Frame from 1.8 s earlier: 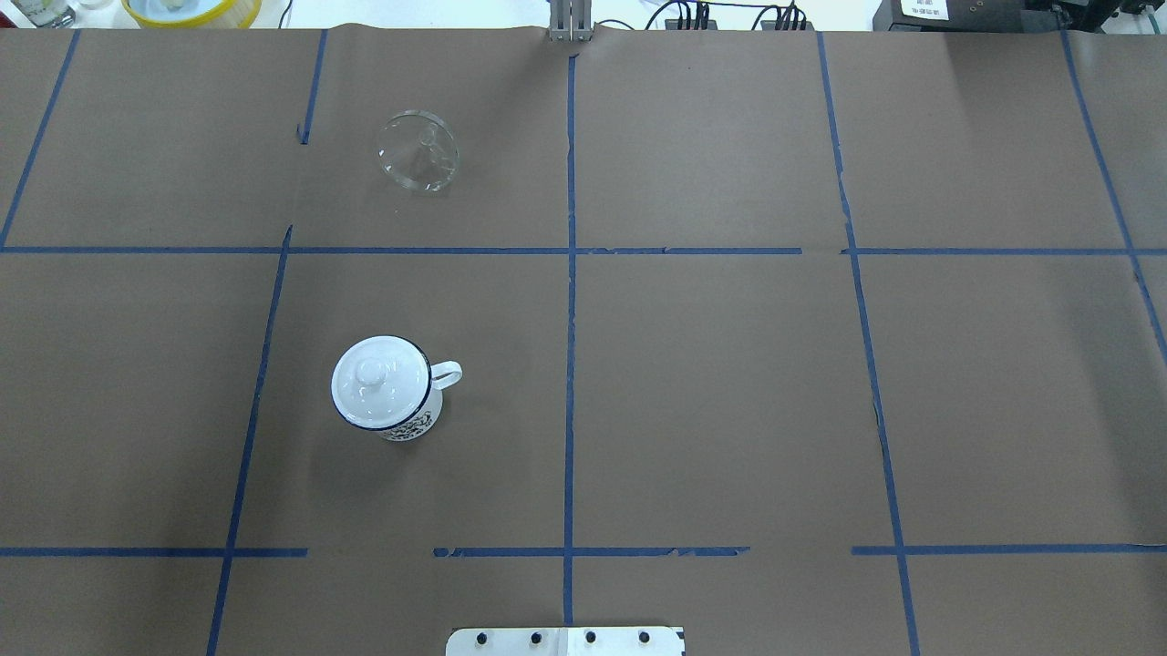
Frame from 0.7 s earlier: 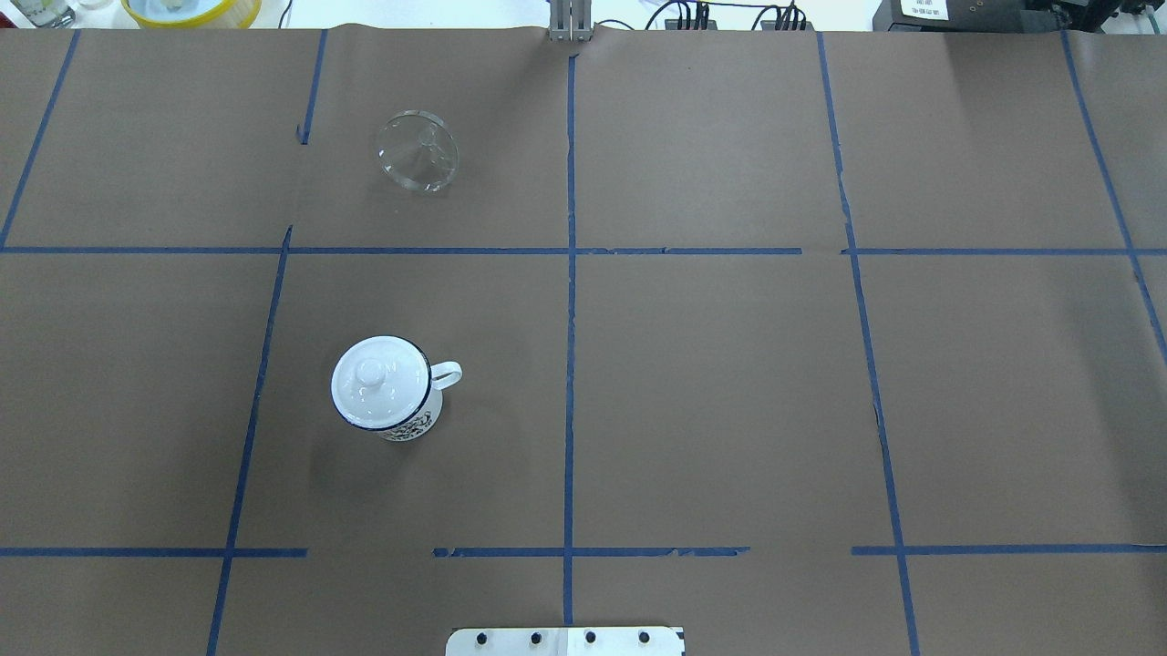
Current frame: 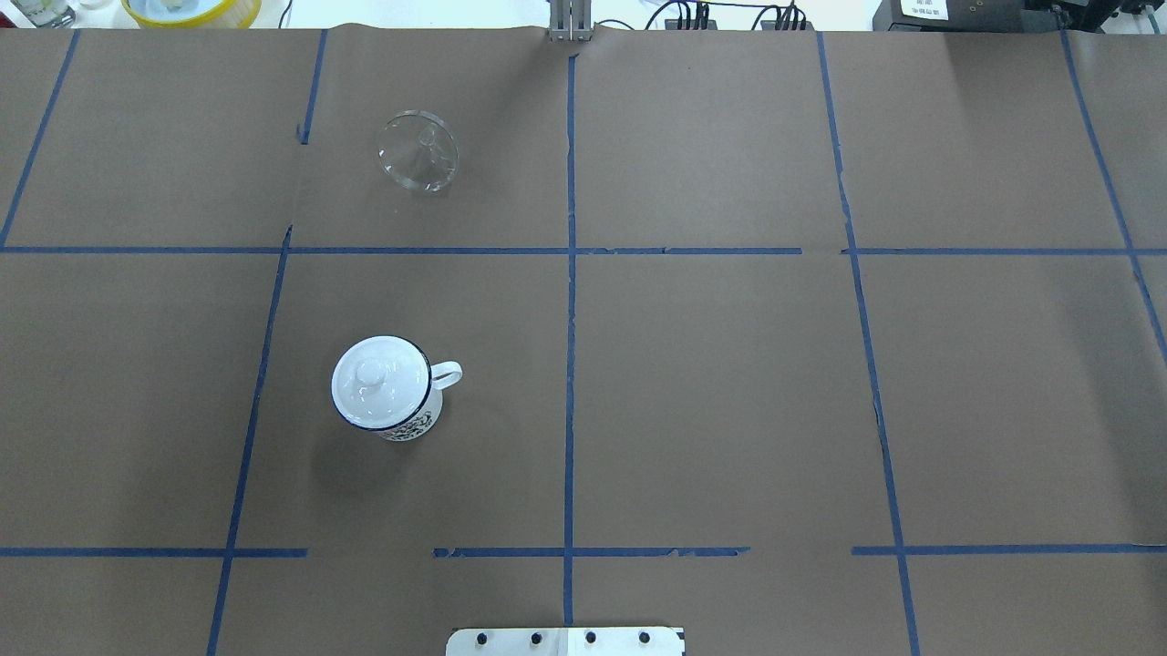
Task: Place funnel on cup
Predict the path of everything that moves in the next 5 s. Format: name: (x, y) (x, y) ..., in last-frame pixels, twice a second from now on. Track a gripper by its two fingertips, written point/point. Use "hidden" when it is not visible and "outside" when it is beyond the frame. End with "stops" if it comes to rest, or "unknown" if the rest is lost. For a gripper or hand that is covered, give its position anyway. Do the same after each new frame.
white round lid: (379, 383) (379, 383) (379, 383) (379, 383) (379, 383) (377, 382) (366, 356) (298, 372) (248, 397) (267, 431) (270, 438)
robot's left gripper: outside/(0, 150) (205, 233)/(275, 226) (312, 321)/(389, 310) (336, 362)/(413, 352) (340, 369)/(411, 360) (357, 373)/(387, 369) (345, 349)/(377, 346) (225, 353)/(259, 355) (226, 385)/(254, 388) (249, 420)/(274, 425) (251, 426)/(277, 431)

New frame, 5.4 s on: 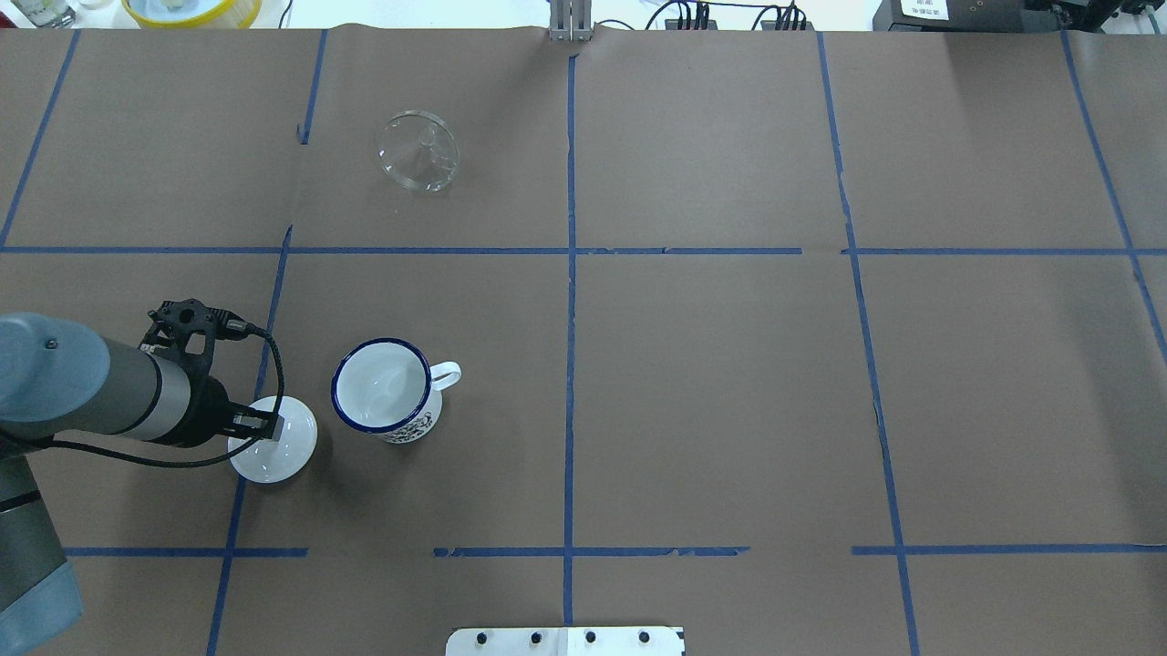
clear glass funnel: (418, 151) (418, 151) (418, 151) (418, 151) (418, 151) (418, 151) (417, 148) (422, 114) (444, 66) (411, 132) (366, 262)
robot's left gripper: (250, 426)/(280, 431) (230, 406)/(299, 413) (295, 286)/(356, 249) (379, 204)/(406, 142) (414, 172)/(427, 109) (426, 148)/(434, 89) (426, 119)/(428, 103) (423, 72)/(423, 68) (456, 12)/(457, 8) (450, 71)/(452, 67) (423, 241)/(427, 239)

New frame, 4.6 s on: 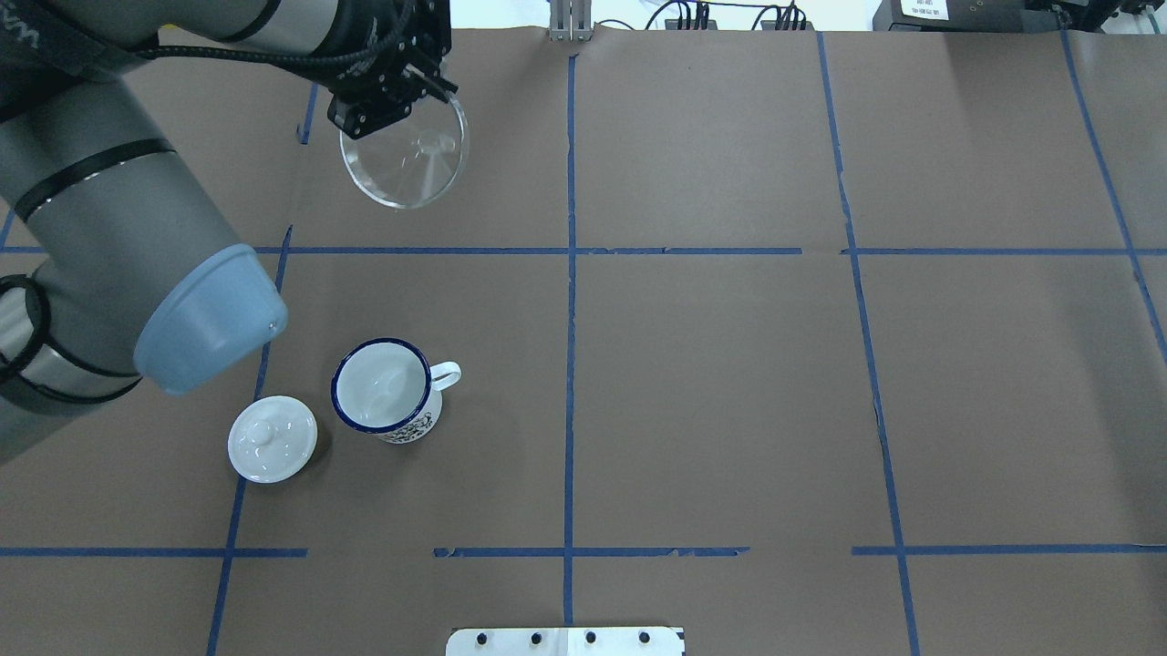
clear glass funnel: (403, 146) (360, 281) (366, 328) (377, 365) (380, 382) stops
robot's left gripper: (446, 92)/(449, 88) (418, 261)/(423, 259) (426, 336)/(430, 334) (432, 358)/(436, 357) (425, 373)/(428, 373) (424, 378)/(428, 377) (407, 381)/(444, 374) (329, 342)/(411, 334) (91, 220)/(171, 234) outside outside

